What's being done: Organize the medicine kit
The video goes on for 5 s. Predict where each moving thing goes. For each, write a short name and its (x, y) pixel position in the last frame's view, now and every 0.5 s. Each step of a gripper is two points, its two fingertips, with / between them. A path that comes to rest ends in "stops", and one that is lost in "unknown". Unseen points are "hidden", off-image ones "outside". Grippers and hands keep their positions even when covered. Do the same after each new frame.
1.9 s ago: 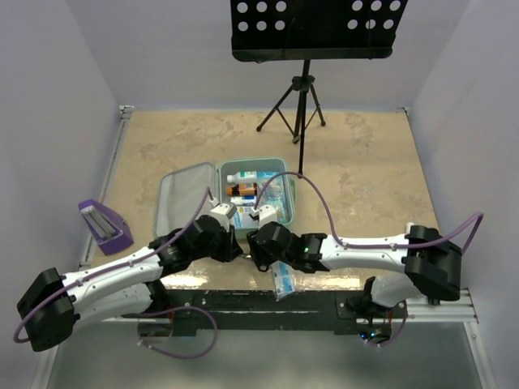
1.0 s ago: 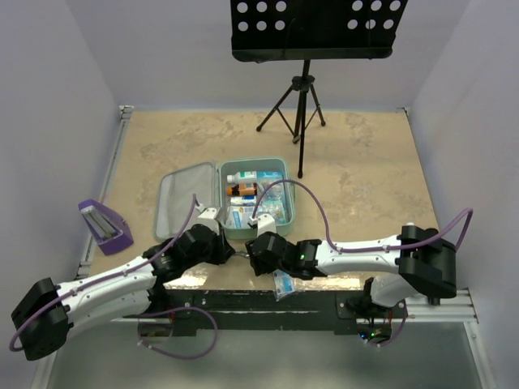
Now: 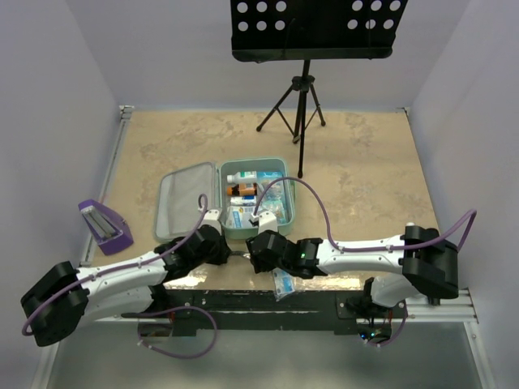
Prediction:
robot's left gripper: (229, 251)/(230, 251) (232, 249)/(233, 249) (229, 250)/(231, 251) (228, 246)/(231, 247) (222, 236)/(225, 236) (221, 229)/(225, 230) stops
robot's right gripper: (251, 260)/(264, 253) (251, 261)/(266, 254) (251, 259)/(266, 252) (244, 254)/(259, 245) (246, 251)/(259, 243) (245, 256)/(259, 247) (246, 259)/(258, 250) (246, 255)/(251, 251) (247, 258)/(256, 252) (250, 257)/(254, 254) (252, 259)/(256, 257)

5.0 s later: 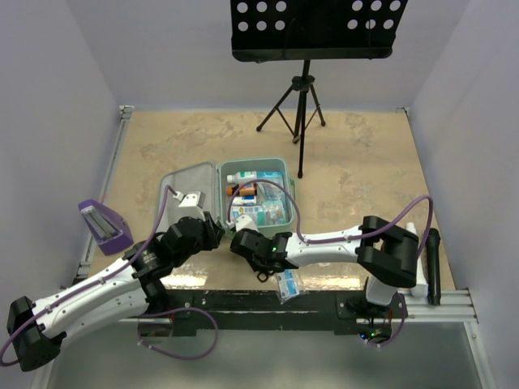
small black-handled scissors: (256, 264) (257, 266) (257, 266) (257, 266) (257, 267) (257, 268) (261, 269) (263, 264) (265, 233) (260, 194) (260, 194)
robot's right gripper: (253, 260)/(256, 257) (253, 257)/(255, 256) (247, 262)/(260, 252) (246, 261)/(256, 253) (246, 261)/(253, 256) (248, 260)/(251, 257) (254, 261)/(257, 258) (253, 256)/(256, 253) (259, 218)/(262, 216) (265, 177)/(268, 176) (264, 177)/(276, 173)

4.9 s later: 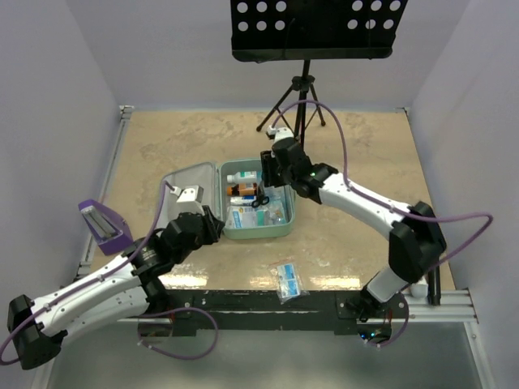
mint green medicine case: (225, 199) (225, 199) (225, 199) (224, 197) (223, 188) (228, 181) (240, 181) stops
robot's left gripper: (217, 223)/(223, 223) (205, 238)/(228, 229) (199, 245)/(215, 229) (200, 227)/(216, 212) (197, 211)/(218, 203) (192, 192)/(219, 188) (196, 162)/(224, 160) (190, 155)/(215, 152) (197, 144)/(220, 145) (198, 147)/(208, 147) (196, 154)/(200, 154)
robot's right gripper: (263, 176)/(274, 174) (276, 191)/(294, 190) (284, 187)/(302, 187) (282, 189)/(298, 189) (280, 194)/(295, 193) (280, 195)/(295, 194) (279, 195)/(294, 194) (277, 197)/(292, 195) (277, 197)/(291, 196) (279, 193)/(294, 191) (266, 228)/(283, 223)

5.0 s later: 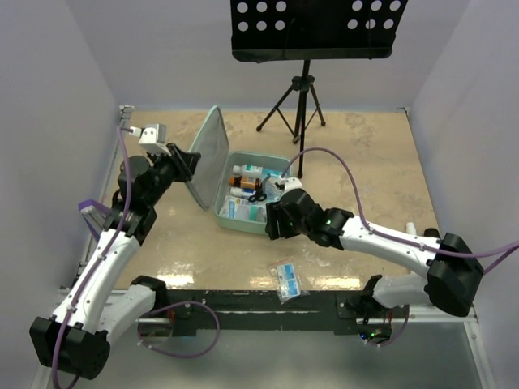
mint green medicine case: (239, 180) (238, 180) (238, 180) (238, 180) (238, 180) (238, 180) (238, 180) (238, 180) (238, 181) (240, 182) (251, 186)
clear bag of blue packets: (288, 281) (288, 281) (286, 284) (278, 271) (251, 201) (231, 140) (213, 144) (208, 151) hidden hidden hidden
robot's left gripper: (195, 154)/(199, 154) (193, 155)/(196, 155) (193, 156)/(196, 157) (193, 157)/(196, 157) (193, 156)/(196, 156) (196, 155)/(199, 155) (196, 156)/(199, 156) (195, 157)/(198, 157) (194, 159)/(197, 159) (195, 158)/(198, 158) (232, 175)/(250, 185)
robot's right gripper: (266, 230)/(283, 225) (271, 266)/(288, 261) (272, 272)/(283, 268) (268, 262)/(268, 262) (253, 169)/(253, 169) (236, 121)/(237, 121) (217, 125)/(217, 124) (211, 132)/(211, 132) (206, 136)/(210, 134) (216, 122)/(231, 113) (262, 150)/(289, 147)

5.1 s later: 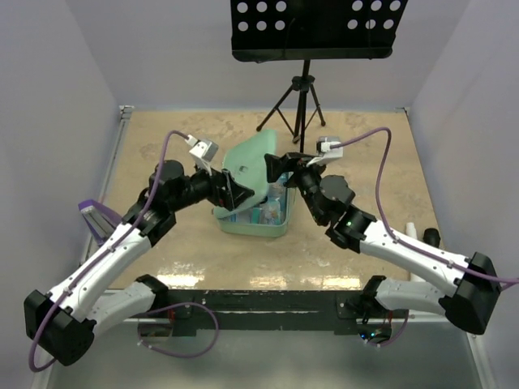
mint green medicine case: (252, 186) (255, 194) (255, 194) (255, 193) (254, 194) (247, 200) (247, 201) (246, 201) (243, 199) stops
robot's left gripper: (234, 179)/(253, 190) (209, 179)/(234, 180) (213, 185)/(237, 181) (220, 208)/(237, 205) (236, 227)/(247, 227) (218, 218)/(238, 218) (202, 182)/(227, 178) (207, 183)/(231, 180) (210, 192)/(228, 189) (208, 205)/(221, 202) (204, 199)/(222, 194)
robot's right gripper: (266, 154)/(295, 152) (277, 167)/(303, 169) (284, 180)/(307, 184) (270, 180)/(291, 181) (251, 169)/(270, 166) (254, 148)/(279, 146) (274, 190)/(297, 189) (274, 199)/(297, 200) (267, 205)/(289, 206) (263, 180)/(285, 181) (239, 214)/(264, 208)

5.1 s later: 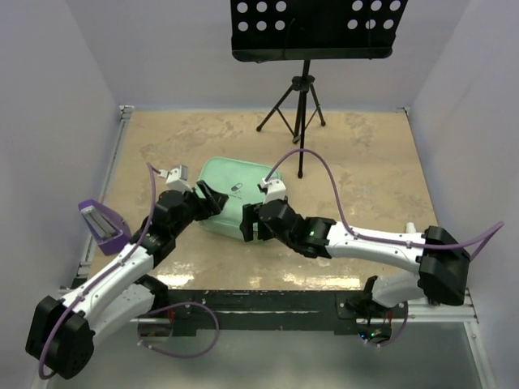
robot's left gripper: (209, 200)/(226, 196) (214, 205)/(230, 201) (211, 206)/(227, 202) (211, 207)/(227, 202) (210, 207)/(226, 203) (209, 209)/(225, 204) (203, 214)/(223, 208) (201, 224)/(221, 215) (200, 243)/(219, 231) (210, 224)/(227, 213) (213, 217)/(228, 208)
robot's right gripper: (241, 225)/(265, 219) (244, 241)/(262, 238) (247, 239)/(261, 237) (252, 237)/(260, 236) (253, 235)/(258, 235) (254, 236)/(255, 236) (264, 236)/(264, 236) (258, 235)/(258, 235) (243, 236)/(243, 236) (247, 239)/(247, 239) (251, 241)/(251, 241)

